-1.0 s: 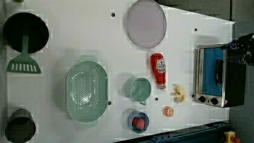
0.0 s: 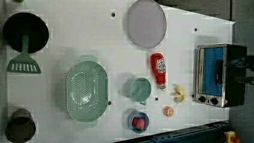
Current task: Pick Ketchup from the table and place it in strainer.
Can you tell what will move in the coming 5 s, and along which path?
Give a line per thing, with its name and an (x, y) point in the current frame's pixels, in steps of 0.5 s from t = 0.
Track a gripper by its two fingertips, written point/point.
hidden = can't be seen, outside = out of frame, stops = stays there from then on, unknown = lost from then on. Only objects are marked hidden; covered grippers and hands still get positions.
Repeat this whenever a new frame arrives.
red plush ketchup bottle: (158, 70) (158, 70) (158, 70) (158, 70) (158, 70) (162, 70) (169, 71) (200, 66) (189, 71) (166, 78) (119, 85)
black two-finger gripper: (226, 64)/(235, 79) (199, 67)/(207, 74) (176, 70)/(182, 72) (163, 74)/(169, 75) (156, 74)/(161, 75) (159, 74)/(163, 74) (164, 75)/(168, 75) (193, 70)/(197, 71) (182, 75)/(186, 75) (159, 81)/(163, 82) (112, 91)/(116, 92)

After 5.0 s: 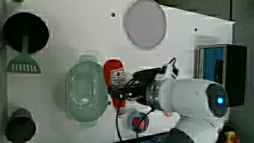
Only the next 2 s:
red plush ketchup bottle: (115, 85) (97, 86) (89, 88) (86, 90) (85, 90)
black two-finger gripper: (108, 91)/(112, 93) (88, 87)/(91, 88) (85, 87)/(89, 87) (99, 80)/(104, 80) (127, 69)/(133, 68)

